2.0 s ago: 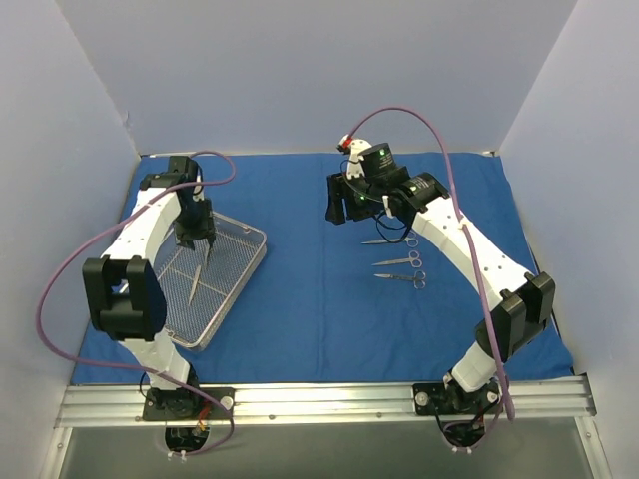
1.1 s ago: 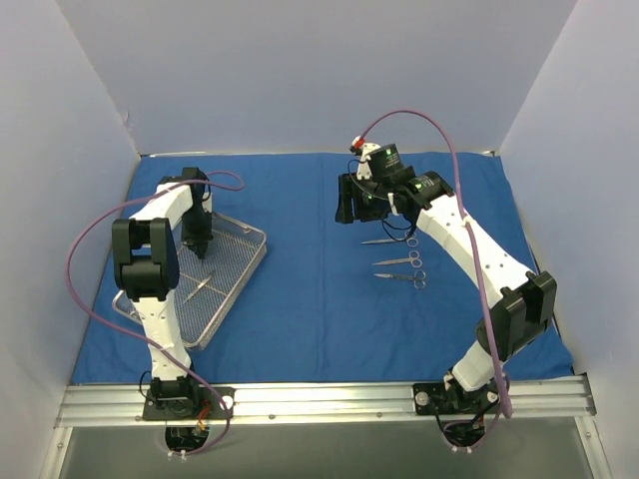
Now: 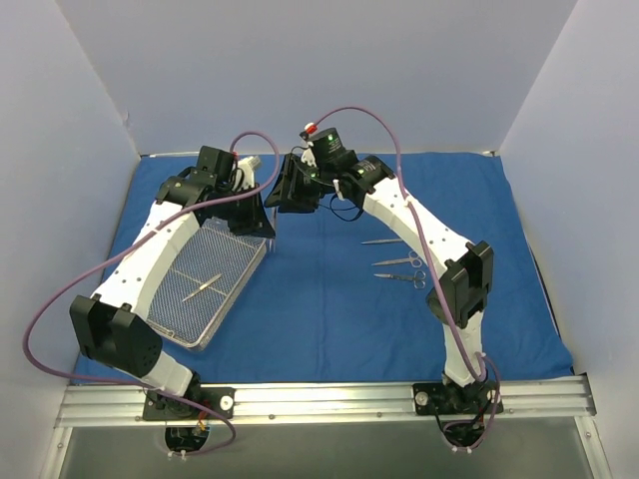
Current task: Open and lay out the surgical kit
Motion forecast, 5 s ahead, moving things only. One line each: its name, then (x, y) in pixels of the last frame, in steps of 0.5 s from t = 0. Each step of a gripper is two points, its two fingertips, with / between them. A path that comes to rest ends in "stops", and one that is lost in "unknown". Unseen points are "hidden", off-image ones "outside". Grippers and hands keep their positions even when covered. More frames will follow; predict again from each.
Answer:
steel tweezers: (274, 229) (278, 227) (280, 226) (350, 244) (396, 284) (400, 294) (403, 296) (403, 300) stops
robot's left gripper: (274, 234)/(274, 234) (280, 236)/(280, 236) (282, 232)/(282, 232) (251, 225)/(282, 224) (229, 226)/(261, 224) (224, 226)/(257, 223) (227, 228)/(259, 225) (226, 229)/(258, 225) (214, 238)/(245, 231) (173, 264)/(200, 255) (202, 283)/(202, 283)
robot's right gripper: (267, 203)/(280, 208) (274, 208)/(286, 213) (279, 214)/(282, 215) (360, 235)/(362, 238) (407, 288)/(408, 292) (409, 293)/(410, 296) (411, 295)/(412, 298) (410, 300)/(411, 303) (406, 288)/(413, 307) (367, 216)/(390, 231) (361, 212)/(386, 221)

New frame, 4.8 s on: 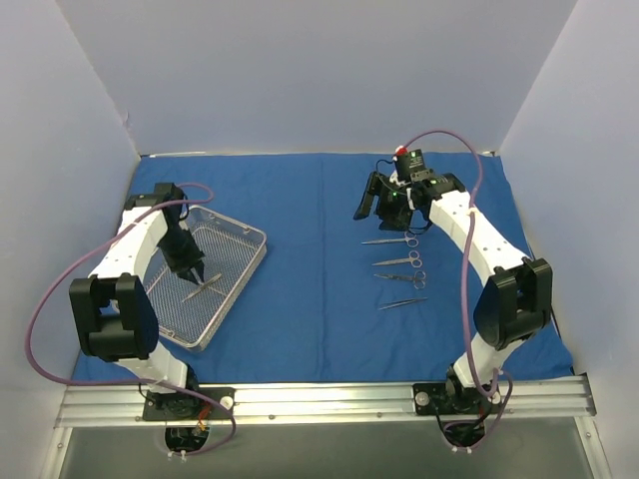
robot's left gripper: (198, 282)/(202, 280) (175, 286)/(198, 272) (183, 295)/(206, 276) (193, 301)/(209, 279) (196, 289)/(203, 276) (188, 262)/(201, 249) (203, 250)/(221, 243) (201, 257)/(215, 257) (202, 264)/(215, 264) (211, 266)/(214, 266) (210, 266)/(210, 266)
robot's right gripper: (357, 217)/(381, 226) (373, 208)/(398, 218) (372, 214)/(397, 224) (375, 213)/(400, 224) stops

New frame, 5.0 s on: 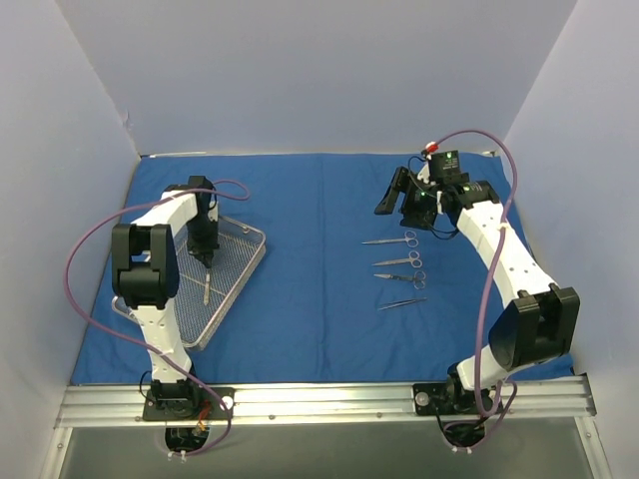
steel scalpel handle: (208, 283) (211, 254) (252, 239) (266, 236) (266, 236) (272, 234) (328, 227) (377, 277) (405, 306) (406, 313) (406, 315)
robot's left gripper: (209, 266)/(209, 266) (208, 232)/(208, 232) (245, 212)/(245, 212) (258, 210)/(258, 210) (259, 210)/(259, 210) (260, 208)/(260, 208) (231, 213)/(253, 205) (232, 239)/(254, 233) stops
robot's right gripper: (377, 211)/(402, 222) (345, 208)/(364, 212) (258, 217)/(279, 210) (263, 228)/(277, 224) (262, 229)/(274, 225) (262, 231)/(265, 230) (325, 224)/(328, 225) (400, 274)/(402, 277) (409, 303)/(410, 307) (411, 316)/(412, 319) (409, 313)/(410, 316)

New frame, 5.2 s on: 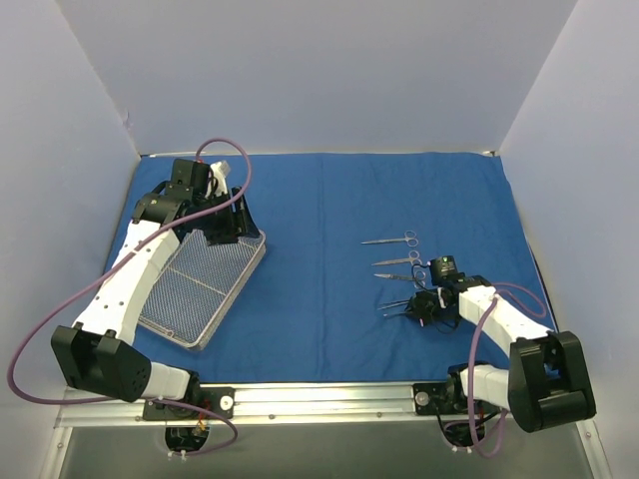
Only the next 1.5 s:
robot's left gripper: (238, 239)/(259, 233) (239, 239)/(259, 233) (239, 241)/(260, 235) (250, 262)/(273, 255)
robot's right gripper: (408, 312)/(409, 315) (411, 313)/(413, 320) (417, 284)/(424, 300) (393, 250)/(423, 270)

